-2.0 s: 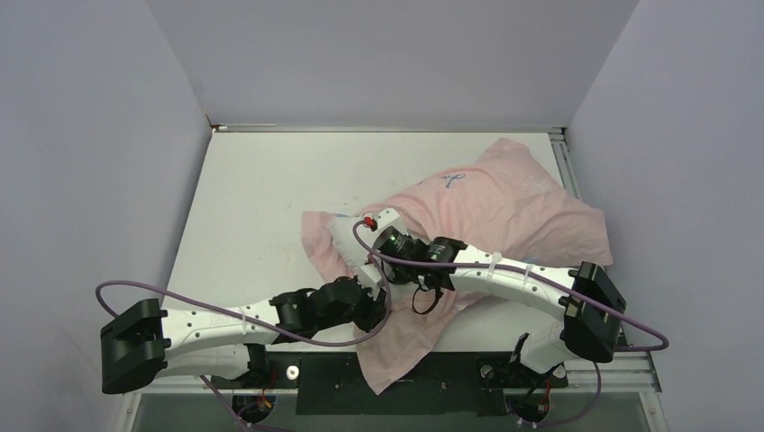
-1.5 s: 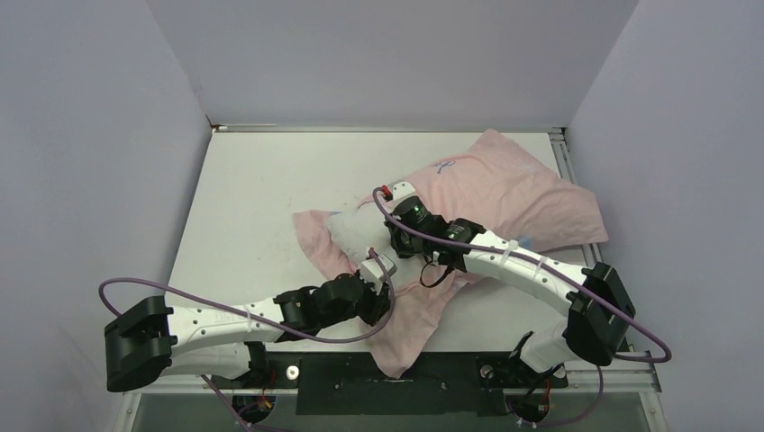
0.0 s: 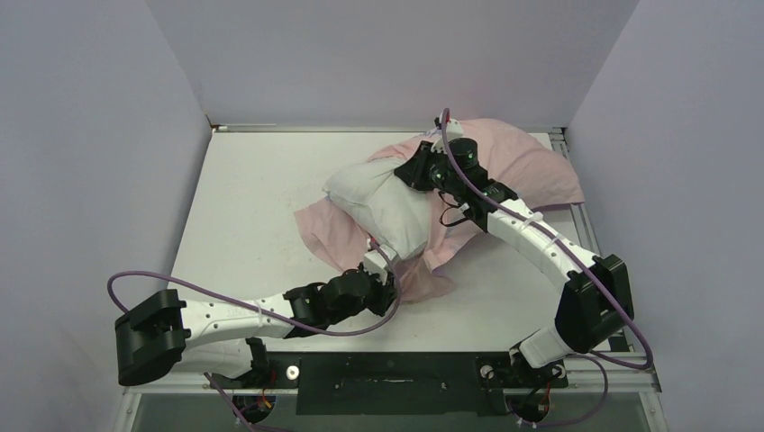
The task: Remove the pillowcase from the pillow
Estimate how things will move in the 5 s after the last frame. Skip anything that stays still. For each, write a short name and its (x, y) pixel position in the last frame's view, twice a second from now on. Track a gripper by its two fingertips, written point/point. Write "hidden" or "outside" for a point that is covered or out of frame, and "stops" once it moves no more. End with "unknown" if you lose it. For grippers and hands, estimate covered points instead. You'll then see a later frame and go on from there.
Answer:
white pillow: (439, 191) (438, 183) (437, 199) (437, 202) (437, 202) (437, 202) (427, 207) (417, 213) (419, 219) (420, 221) (417, 225)
robot's left gripper: (399, 289)/(401, 291) (382, 263)/(403, 273) (356, 250)/(383, 257) (346, 245)/(376, 246) (363, 245)/(378, 246) (366, 245)/(366, 245) (338, 243)/(339, 243) (316, 242)/(316, 242) (324, 260)/(332, 262) (311, 207)/(340, 213) (312, 191)/(339, 190)
robot's right gripper: (396, 170)/(397, 170) (403, 163)/(405, 163) (409, 179)/(431, 174) (434, 222)/(464, 218) (430, 247)/(458, 246) (417, 250)/(437, 249) (430, 245)/(431, 245) (463, 224)/(464, 224) (475, 227)/(477, 228) (477, 208)/(503, 215) (445, 186)/(478, 187)

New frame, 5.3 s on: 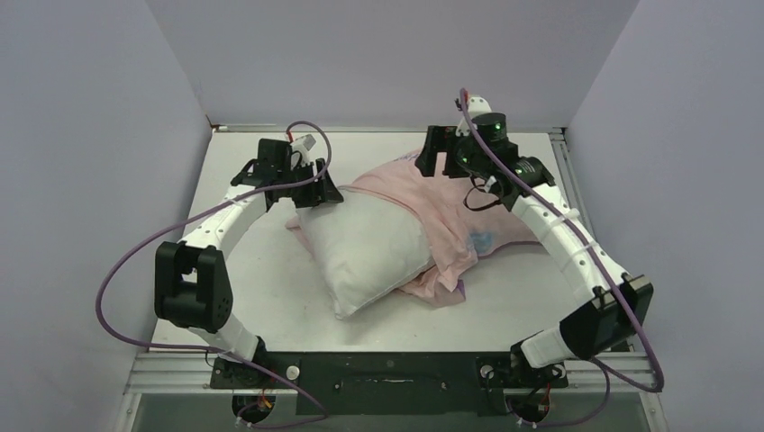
white pillow: (415, 227) (420, 235) (423, 240) (412, 251) (403, 253) (396, 250) (393, 249) stops
pink pillowcase: (451, 217) (458, 215) (462, 213) (459, 220) (462, 227) (447, 221) (437, 217) (432, 214) stops
robot's left gripper: (328, 201)/(342, 199) (344, 223)/(344, 223) (338, 238)/(338, 238) (327, 252)/(328, 252) (313, 254)/(313, 253) (301, 243)/(301, 243) (292, 210)/(315, 210) (346, 235)/(373, 247) (371, 261)/(402, 280) (383, 262)/(392, 267) (382, 255)/(382, 256)
robot's right gripper: (416, 163)/(448, 161) (348, 162)/(377, 151) (344, 221)/(369, 203) (370, 201)/(370, 201) (431, 153)/(431, 153) (421, 144)/(428, 145) (417, 157)/(437, 158) (437, 199)/(469, 198) (442, 234)/(475, 234) (433, 267)/(461, 266) (424, 260)/(447, 259)

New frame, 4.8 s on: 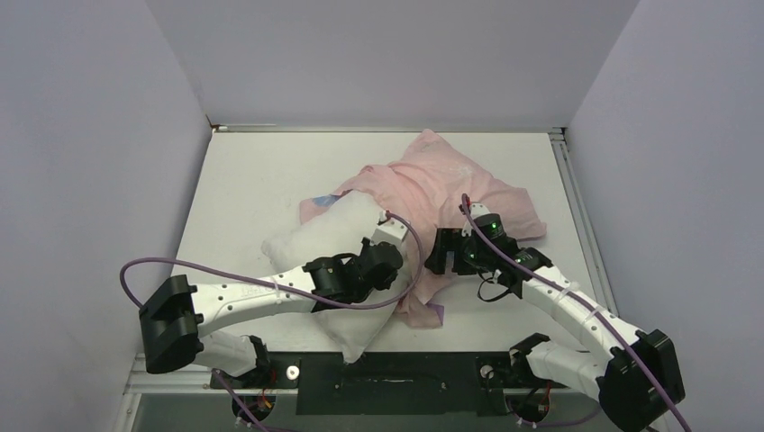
white pillow: (393, 247) (384, 242) (375, 238) (371, 247) (389, 269) (390, 270) (392, 275) (394, 284) (388, 286) (375, 283) (371, 274)
pink pillowcase: (432, 212) (430, 207) (427, 201) (434, 211) (443, 215) (443, 215) (443, 217) (446, 222) (448, 227) (442, 240) (448, 240)
robot's left gripper: (387, 261)/(387, 261) (356, 239)/(356, 239) (314, 228)/(315, 228) (322, 246)/(323, 246) (315, 209)/(342, 217) (334, 229)/(358, 230) (355, 241)/(355, 241) (356, 251)/(356, 251) (347, 251)/(347, 251) (317, 242)/(317, 242) (305, 240)/(305, 240)
robot's right gripper: (427, 264)/(455, 263) (429, 248)/(430, 248) (463, 197)/(464, 198) (480, 209)/(481, 209) (497, 210)/(509, 215) (489, 205)/(520, 214) (434, 176)/(465, 175) (359, 191)/(387, 177) (382, 202)/(383, 202) (466, 149)/(466, 149) (471, 163)/(472, 163)

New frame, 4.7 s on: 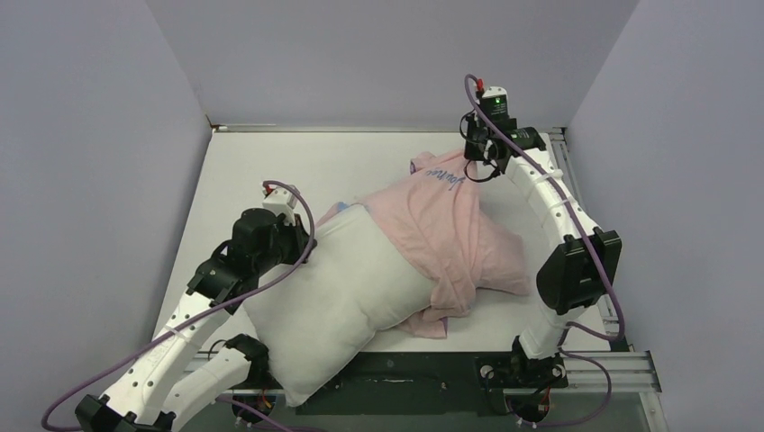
white pillow: (374, 279) (369, 271) (352, 260) (346, 257) (344, 257) (340, 259) (335, 260) (326, 257) (341, 258) (342, 260) (342, 265)
pink pillowcase: (444, 239) (452, 241) (430, 228) (420, 222) (418, 220) (414, 216) (412, 214) (400, 206) (434, 210) (439, 215) (439, 221)
robot's left gripper: (313, 241)/(313, 241) (302, 235)/(303, 235) (282, 223)/(285, 223) (305, 213)/(330, 222) (358, 232)/(387, 253) (352, 237)/(378, 251) (362, 243)/(362, 243) (334, 231)/(335, 231) (328, 239)/(329, 239) (328, 242)/(329, 243) (341, 258)/(341, 259)
robot's right gripper: (470, 150)/(471, 150) (501, 161)/(502, 162) (492, 145)/(496, 148) (460, 171)/(483, 178) (459, 211)/(490, 219) (433, 242)/(460, 244) (384, 271)/(410, 264) (427, 228)/(427, 228) (492, 198)/(493, 199) (496, 209)/(508, 214) (479, 169)/(510, 178)

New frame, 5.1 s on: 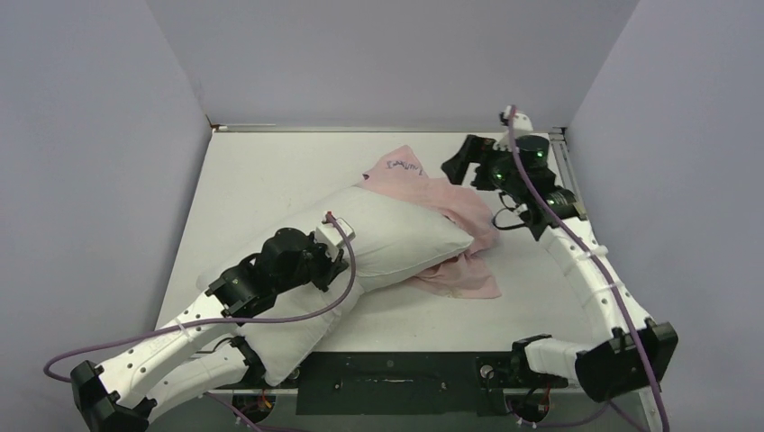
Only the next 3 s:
white pillow: (343, 267) (346, 271) (347, 267) (311, 237) (277, 235) (284, 239) (282, 240)
pink pillowcase: (439, 223) (454, 240) (481, 236) (516, 177) (500, 194) (488, 200) (487, 200)
robot's left gripper: (346, 263)/(347, 264) (353, 270)/(353, 271) (342, 264)/(342, 265) (302, 216)/(303, 216) (273, 189)/(274, 188) (253, 183)/(280, 177) (182, 197)/(228, 188)
robot's right gripper: (443, 166)/(473, 169) (380, 192)/(398, 186) (489, 160)/(489, 160) (541, 86)/(542, 86) (444, 185)/(445, 185) (436, 202)/(468, 200) (535, 177)/(577, 191)

